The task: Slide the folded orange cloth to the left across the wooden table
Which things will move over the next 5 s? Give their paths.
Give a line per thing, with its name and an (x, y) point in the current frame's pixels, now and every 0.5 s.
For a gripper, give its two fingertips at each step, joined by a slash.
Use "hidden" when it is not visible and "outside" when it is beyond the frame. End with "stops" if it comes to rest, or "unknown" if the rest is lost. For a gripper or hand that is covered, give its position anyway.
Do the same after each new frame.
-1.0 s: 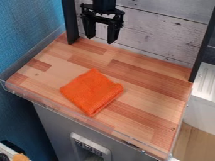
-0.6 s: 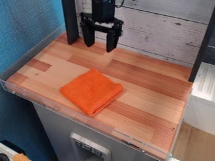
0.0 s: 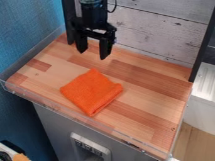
folded orange cloth: (92, 92) (92, 92) (92, 92) (92, 92) (92, 92) (88, 89) (83, 83) (75, 80) (71, 78) stops
black robot gripper: (82, 53)/(102, 59) (80, 61)/(98, 67) (90, 70)/(94, 72) (95, 83)/(99, 84) (98, 94)/(101, 95) (92, 95)/(95, 96) (86, 87)/(92, 89) (82, 79)/(92, 82) (89, 70)/(107, 75) (122, 56)/(146, 63) (140, 46)/(166, 54)

